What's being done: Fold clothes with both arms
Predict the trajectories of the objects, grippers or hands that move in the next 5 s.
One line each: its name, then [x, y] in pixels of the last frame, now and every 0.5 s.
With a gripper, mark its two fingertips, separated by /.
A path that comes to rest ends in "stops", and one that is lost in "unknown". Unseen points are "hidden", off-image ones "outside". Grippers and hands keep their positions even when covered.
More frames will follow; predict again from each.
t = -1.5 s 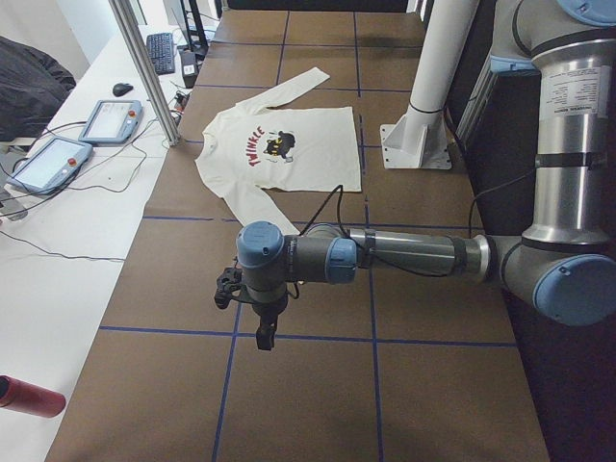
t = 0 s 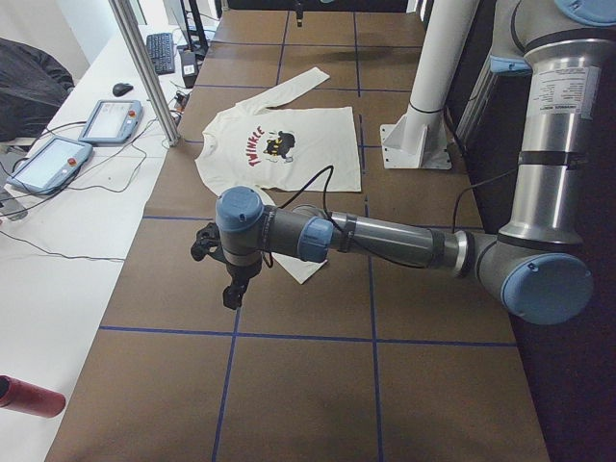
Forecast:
robot's right gripper: [300, 25]/[299, 19] [308, 51]/[309, 45] [314, 68]/[315, 60] [317, 73]/[318, 64] [319, 74]/[320, 66] [320, 75]/[321, 70] [320, 73]/[320, 73] [311, 70]/[311, 70] [280, 74]/[280, 74] [238, 94]/[239, 94] [235, 136]/[235, 135]

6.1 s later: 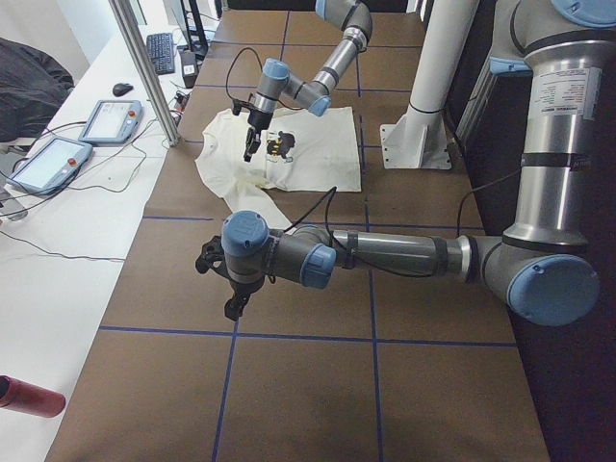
robot's left gripper: [239, 313]/[257, 283] [236, 318]/[253, 288] [251, 304]/[257, 272] [288, 268]/[285, 240] [306, 263]/[300, 239] [308, 278]/[300, 256] [309, 285]/[301, 263] [309, 284]/[302, 263] [309, 282]/[302, 264] [309, 281]/[303, 266] [307, 275]/[305, 268]
robot's right gripper: [247, 162]/[246, 159] [247, 161]/[246, 152] [249, 130]/[251, 120] [266, 99]/[267, 88] [282, 84]/[282, 73] stops

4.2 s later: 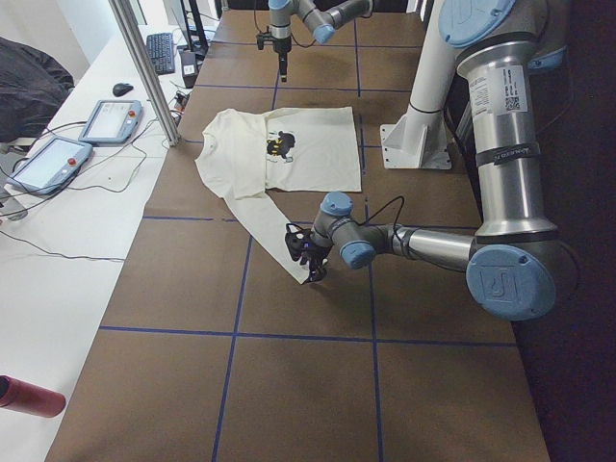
cream long-sleeve printed shirt: [272, 166] [272, 166] [272, 165] [272, 164] [272, 163] [273, 158] [273, 152] stops
robot's left gripper: [309, 281]/[303, 264] [309, 279]/[304, 266] [306, 271]/[306, 270] [308, 262]/[308, 261] [294, 236]/[294, 235] [263, 182]/[263, 181] [245, 115]/[245, 114] [249, 95]/[249, 95] [257, 100]/[256, 97] [262, 107]/[259, 91] [268, 124]/[268, 106]
robot's right gripper: [285, 82]/[284, 71] [284, 82]/[284, 71] [285, 82]/[285, 71] [285, 81]/[285, 71] [290, 74]/[291, 64] [292, 68]/[293, 58] [298, 66]/[299, 55] [300, 64]/[301, 54] [300, 65]/[300, 54] [299, 65]/[300, 55] [302, 72]/[303, 63]

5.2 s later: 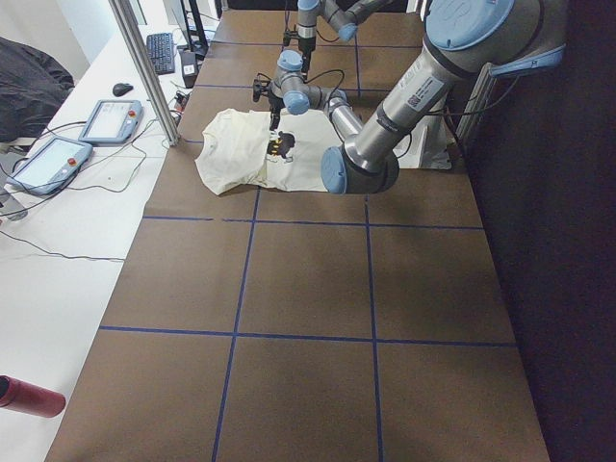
robot's left gripper: [271, 130]/[272, 113] [282, 151]/[286, 134] [288, 164]/[294, 146] [288, 165]/[294, 147] [288, 165]/[294, 147] [288, 165]/[295, 147] [289, 165]/[295, 147] [291, 169]/[296, 151] [317, 178]/[315, 158] [345, 185]/[339, 168] [349, 191]/[343, 177]
robot's right gripper: [306, 80]/[308, 71] [325, 102]/[329, 93] [338, 112]/[341, 102] [341, 112]/[343, 102] [343, 112]/[345, 104] [345, 112]/[347, 105] [346, 111]/[347, 109] [349, 107]/[349, 107] stops

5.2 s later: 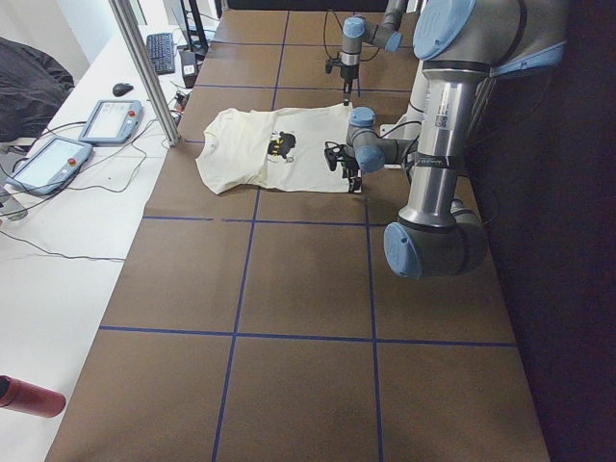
cream long-sleeve printed shirt: [275, 150] [275, 150] [275, 150] [275, 150] [278, 149] [281, 147] [284, 145] [306, 144] [323, 143] [311, 144] [300, 145]
robot's left gripper: [351, 192]/[345, 179] [355, 196]/[350, 183] [357, 195]/[353, 183] [356, 192]/[354, 186] [355, 190]/[355, 188] [356, 185]/[356, 185] [364, 178]/[363, 178] [394, 158]/[394, 158] [401, 151]/[401, 150] [370, 145]/[370, 144] [342, 143]/[342, 143]
robot's right gripper: [346, 105]/[346, 105] [346, 105]/[346, 105] [345, 104]/[345, 104] [344, 104]/[344, 104] [344, 104]/[344, 104] [345, 101]/[345, 101] [353, 91]/[353, 91] [376, 78]/[376, 78] [374, 78]/[374, 78] [340, 74]/[340, 74] [314, 70]/[314, 70]

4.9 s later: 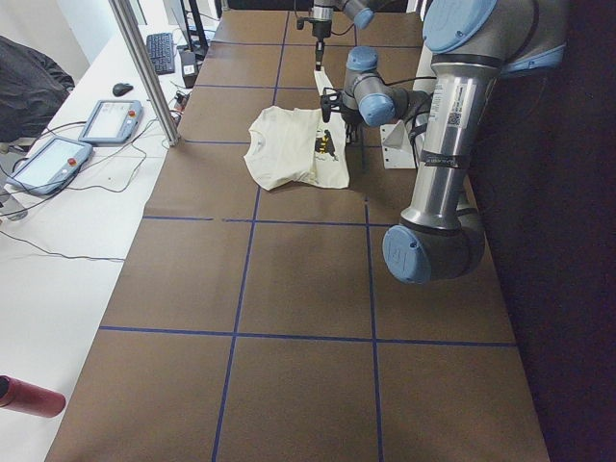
cream long-sleeve printed shirt: [301, 145] [295, 146] [290, 147] [288, 148] stops
robot's left gripper: [348, 144]/[348, 144] [316, 143]/[316, 143] [284, 155]/[284, 155] [260, 177]/[260, 176] [254, 184]/[254, 184] [253, 177]/[253, 177] [254, 177]/[253, 167] [261, 164]/[259, 145] [263, 160]/[261, 141] stops
robot's right gripper: [318, 70]/[318, 70] [298, 71]/[298, 71] [274, 84]/[275, 84] [265, 97]/[265, 97] [263, 100]/[263, 99] [262, 100]/[262, 100] [262, 100]/[266, 94] [289, 99]/[293, 92] [307, 110]/[309, 103] [311, 111]/[313, 104] [316, 109]/[316, 108]

